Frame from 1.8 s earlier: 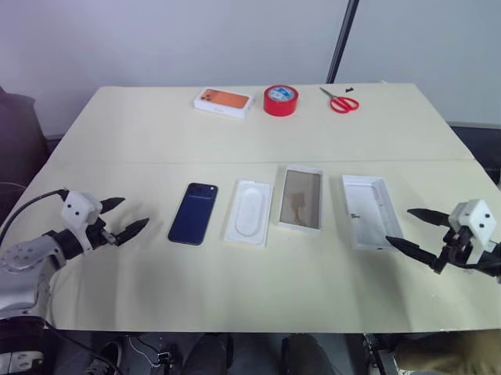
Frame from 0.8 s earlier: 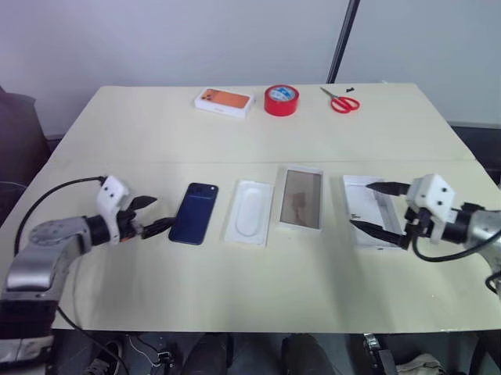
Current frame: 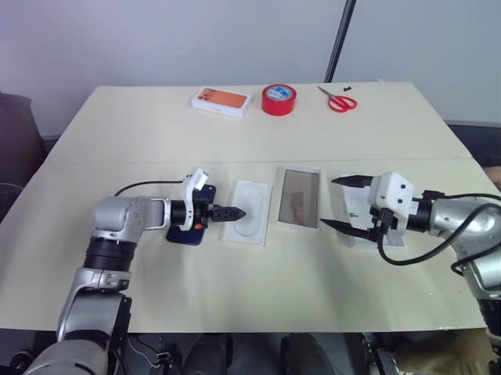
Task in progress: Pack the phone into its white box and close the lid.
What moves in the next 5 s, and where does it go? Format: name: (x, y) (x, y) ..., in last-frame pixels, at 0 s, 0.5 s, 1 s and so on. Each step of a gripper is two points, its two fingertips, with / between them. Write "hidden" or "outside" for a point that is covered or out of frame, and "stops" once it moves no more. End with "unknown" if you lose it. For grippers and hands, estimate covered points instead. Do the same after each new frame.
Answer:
white molded insert tray: (249, 212) (252, 212) (247, 203) (241, 184) (244, 173) (254, 184) (263, 198) (268, 204) (266, 204) (260, 204) (254, 204)
white box base with brown interior: (301, 198) (301, 198) (301, 198) (291, 199) (276, 202) (270, 205) (268, 205) (268, 205) (266, 205) (260, 205) (254, 205)
left gripper: (246, 213)/(242, 215) (245, 214)/(241, 216) (235, 207)/(232, 209) (229, 190)/(227, 193) (232, 181)/(230, 184) (242, 191)/(239, 194) (254, 197)/(250, 201) (220, 179)/(228, 185) (178, 173)/(192, 181) (172, 179)/(186, 187) (179, 181)/(193, 188)
right gripper: (331, 181)/(319, 220) (332, 182)/(319, 220) (308, 200)/(299, 235) (284, 218)/(279, 238) (272, 220)/(270, 237) (305, 210)/(301, 241) (313, 196)/(304, 225) (283, 188)/(280, 201) (257, 200)/(258, 202) (249, 209)/(250, 211) (242, 210)/(243, 213)

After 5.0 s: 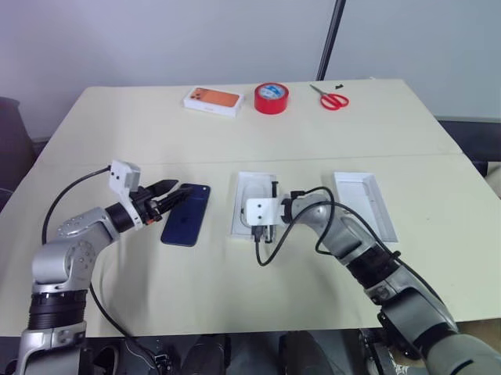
dark blue phone: (186, 215) (186, 215) (186, 215) (189, 215) (194, 213) (193, 210) (193, 209) (192, 206) (195, 198) (199, 194) (201, 194)
left gripper: (179, 181)/(193, 188) (165, 197)/(176, 200) (169, 211)/(170, 212) (184, 216)/(176, 219) (194, 217)/(186, 221) (198, 219)/(192, 223) (194, 220)/(190, 223) (195, 215)/(191, 219) (201, 207)/(198, 211) (206, 202)/(203, 206) (208, 201)/(205, 206)
right gripper: (242, 210)/(243, 213) (225, 198)/(225, 200) (210, 202)/(211, 205) (205, 212)/(205, 216) (206, 212)/(206, 217) (205, 213)/(205, 218) (207, 211)/(206, 218) (218, 202)/(213, 218) (236, 214)/(232, 233) (244, 230)/(243, 242) (244, 229)/(243, 239)

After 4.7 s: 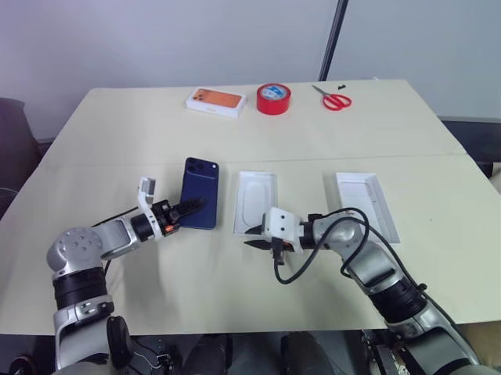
dark blue phone: (200, 194) (201, 194) (203, 194) (214, 183) (221, 193) (228, 203) (233, 211) (238, 211) (243, 212) (246, 212) (283, 210)
white molded insert tray: (255, 203) (255, 203) (256, 203) (238, 209) (239, 209) (239, 210) (240, 211) (241, 211) (243, 212) (246, 212) (283, 211)
white box base with brown interior: (255, 205) (255, 205) (256, 205) (238, 210) (239, 211) (239, 212) (240, 213) (241, 213) (243, 213) (246, 213) (283, 212)
left gripper: (207, 201)/(204, 205) (209, 202)/(206, 206) (211, 202)/(207, 206) (222, 191)/(219, 196) (226, 199)/(221, 204) (229, 208)/(224, 212) (231, 218)/(224, 222) (235, 217)/(228, 221) (240, 216)/(233, 220) (218, 215)/(216, 216) (263, 220)/(261, 222)
right gripper: (245, 232)/(243, 242) (243, 227)/(242, 237) (247, 232)/(247, 237) (229, 238)/(229, 243) (241, 226)/(237, 241) (252, 213)/(245, 239) (261, 203)/(252, 237) (261, 202)/(252, 237) (261, 200)/(251, 236) (272, 209)/(272, 211) (302, 204)/(304, 208)

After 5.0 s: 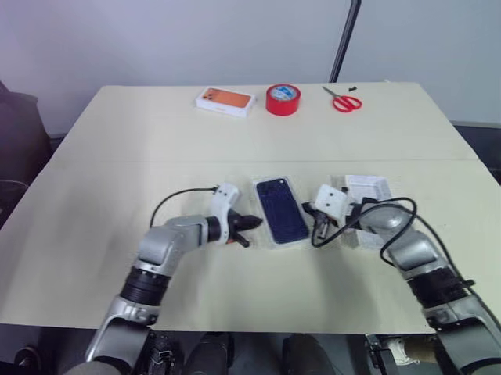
dark blue phone: (283, 210) (298, 213) (298, 213) (298, 213) (298, 213) (297, 212) (294, 211) (290, 210) (287, 210) (287, 210) hidden
white molded insert tray: (283, 211) (299, 213) (299, 213) (299, 213) (299, 213) (297, 212) (295, 212) (291, 211) (288, 211) (288, 211) hidden
white box base with brown interior: (283, 212) (299, 213) (299, 213) (299, 213) (299, 213) (297, 213) (295, 213) (291, 212) (288, 212) (288, 212) hidden
white box lid with blue phone picture: (375, 212) (375, 212) (375, 212) (376, 212) (375, 212) (353, 191) (316, 157) (275, 166) (255, 203) (264, 205) (276, 207)
left gripper: (263, 220)/(261, 222) (277, 218)/(275, 220) (250, 212)/(247, 213) (222, 192)/(232, 215) (217, 193)/(225, 224) (222, 192)/(230, 223) (222, 185)/(233, 214) (222, 183)/(235, 210) (229, 194)/(237, 210) (241, 209)/(241, 211) (250, 209)/(250, 211)
right gripper: (302, 204)/(304, 208) (320, 218)/(321, 221) (333, 216)/(334, 218) (339, 212)/(337, 213) (340, 223)/(337, 225) (327, 206)/(325, 208) (302, 172)/(300, 173) (271, 179)/(269, 179) (256, 214)/(252, 212) (268, 207)/(264, 206) (292, 204)/(289, 204)

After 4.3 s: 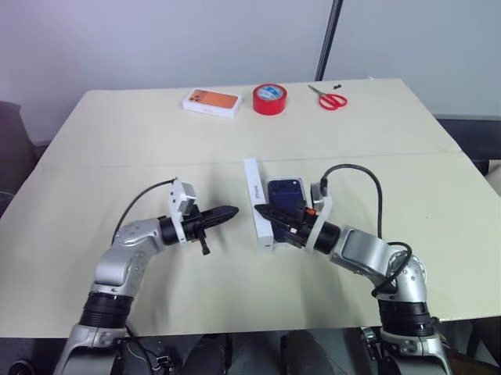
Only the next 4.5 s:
white box lid with blue phone picture: (259, 204) (271, 206) (283, 208) (295, 210) (302, 209) stops
left gripper: (238, 209)/(238, 211) (247, 209)/(247, 211) (255, 209)/(255, 210) (267, 211)/(267, 213) (278, 212)/(278, 214) (279, 209)/(279, 211) (290, 192)/(289, 195) (290, 191)/(290, 193) (239, 188)/(247, 199) (192, 191)/(207, 209)
right gripper: (258, 209)/(254, 206) (282, 206)/(279, 205) (307, 202)/(304, 203) (325, 199)/(323, 201) (325, 201)/(323, 203) (327, 205)/(325, 206) (323, 195)/(322, 197) (316, 202)/(315, 204) (328, 203)/(314, 218) (348, 202)/(326, 225)

